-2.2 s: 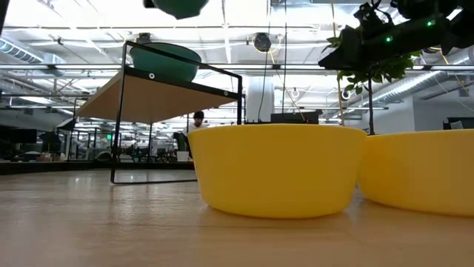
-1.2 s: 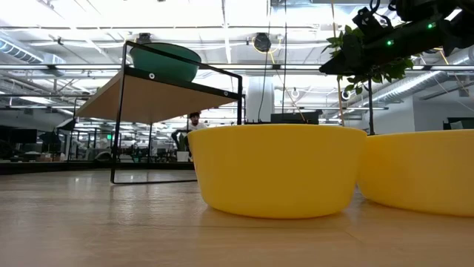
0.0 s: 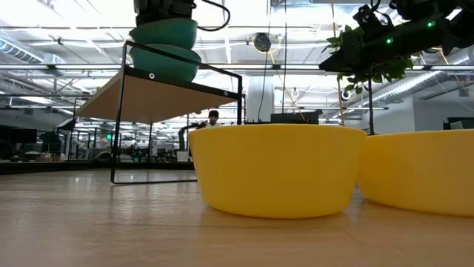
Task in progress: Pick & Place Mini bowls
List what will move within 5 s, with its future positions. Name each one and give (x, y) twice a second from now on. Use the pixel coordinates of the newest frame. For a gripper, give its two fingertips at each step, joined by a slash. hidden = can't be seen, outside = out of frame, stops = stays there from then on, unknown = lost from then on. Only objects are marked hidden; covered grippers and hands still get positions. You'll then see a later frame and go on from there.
green bowl: (164, 37) (163, 33) (166, 22) (174, 6) (173, 25) (169, 53) stops
robot's left gripper: (164, 58)/(164, 57) (164, 60)/(164, 59) (163, 3)/(162, 1) outside (168, 57)/(169, 56) (163, 67)/(163, 66) (158, 68)/(163, 58) (179, 2)/outside outside outside outside
robot's right gripper: (320, 66)/(325, 68) (320, 67)/(325, 69) (320, 67)/(325, 69) (320, 67)/(326, 69) (320, 67)/(326, 69) (320, 69)/(326, 71) (320, 68)/(326, 71) (318, 60)/(323, 63) (333, 3)/(325, 18) outside (393, 39)/(379, 52)

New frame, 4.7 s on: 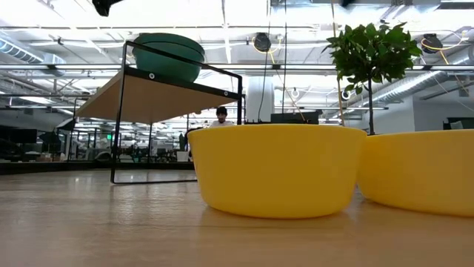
yellow bowl: (443, 173) (443, 173) (443, 173) (446, 172) (447, 171) (447, 171) (448, 139) (449, 86) (446, 32) (438, 0) hidden
robot's left gripper: outside outside stops
robot's right gripper: outside/(342, 4) (408, 72)/(396, 79) (437, 134)/(430, 137) (461, 165)/(452, 166) (460, 164)/(452, 165) (459, 165)/(453, 165) (455, 165)/(455, 165) (451, 151)/(451, 151) (412, 43)/(412, 43) outside outside

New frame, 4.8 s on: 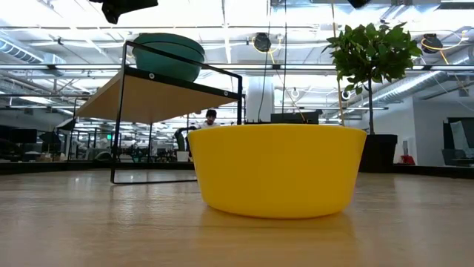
yellow bowl: hidden hidden hidden hidden (251, 4) (258, 27) (275, 53) (280, 61) (279, 61) (259, 53) (240, 46)
robot's left gripper: (160, 1)/outside (160, 1)/outside (159, 1)/outside (159, 1)/outside (159, 1)/outside (160, 0)/outside outside outside (176, 13)/(188, 10) (200, 27)/(212, 28) (203, 34)/(216, 36)
robot's right gripper: outside outside outside outside outside (281, 34)/(281, 34) (295, 53)/(295, 53) (299, 59)/(299, 59) (297, 59)/(297, 59) (268, 52)/(268, 52) (246, 41)/(246, 41)

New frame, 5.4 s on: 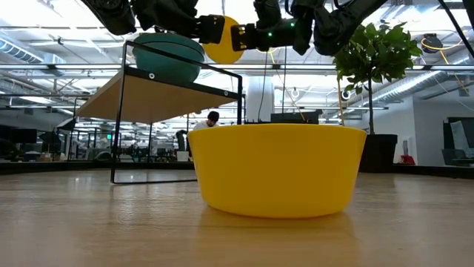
yellow bowl: (224, 40) (221, 42) (211, 36) (170, 16) (144, 10) (141, 19) (144, 33) (130, 56) (124, 71) (124, 77) (122, 82)
robot's left gripper: (203, 34)/(215, 36) (204, 36)/(208, 36) (196, 25)/(196, 25) (155, 2)/(155, 2) outside (122, 3)/(122, 3) (138, 36)/(138, 36) (119, 69)/(119, 69) (118, 80)/(118, 80) (115, 89)/(115, 89) (112, 89)/(117, 89)
robot's right gripper: (241, 37)/(241, 37) (240, 40)/(240, 40) (235, 42)/(238, 42) (224, 54)/(232, 52) (224, 47)/(232, 46) (224, 49)/(231, 47) (225, 50)/(232, 48) (228, 51)/(235, 49) stops

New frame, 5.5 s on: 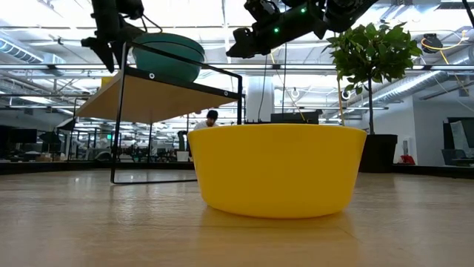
robot's left gripper: (114, 74)/(125, 73) (113, 100)/(116, 100) (115, 91)/(117, 91) (125, 78)/(127, 78) outside outside outside outside outside stops
robot's right gripper: (229, 53)/(235, 52) (229, 54)/(235, 52) (229, 54)/(235, 52) (232, 52)/(238, 50) outside/(266, 0) outside (312, 92)/(318, 96) (308, 141)/(315, 142) (308, 145)/(314, 147) (310, 165)/(316, 165) (330, 159)/(336, 158)

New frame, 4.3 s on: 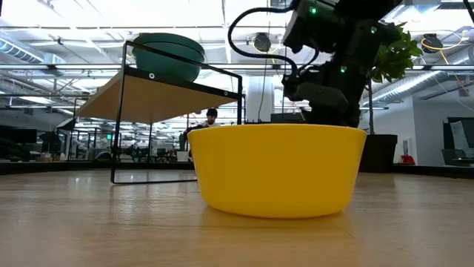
speckled gray bowl: hidden hidden hidden hidden hidden hidden hidden hidden (311, 108) (278, 79) (253, 56)
robot's right gripper: (308, 162)/(314, 162) (320, 165)/(326, 165) (341, 150)/(347, 149) (352, 151)/(358, 150) (352, 156)/(358, 155) (356, 163)/(361, 161) (356, 162)/(359, 161) (347, 155)/(347, 155) (313, 97)/(313, 97) (282, 69)/(282, 69) (261, 48)/(262, 48)

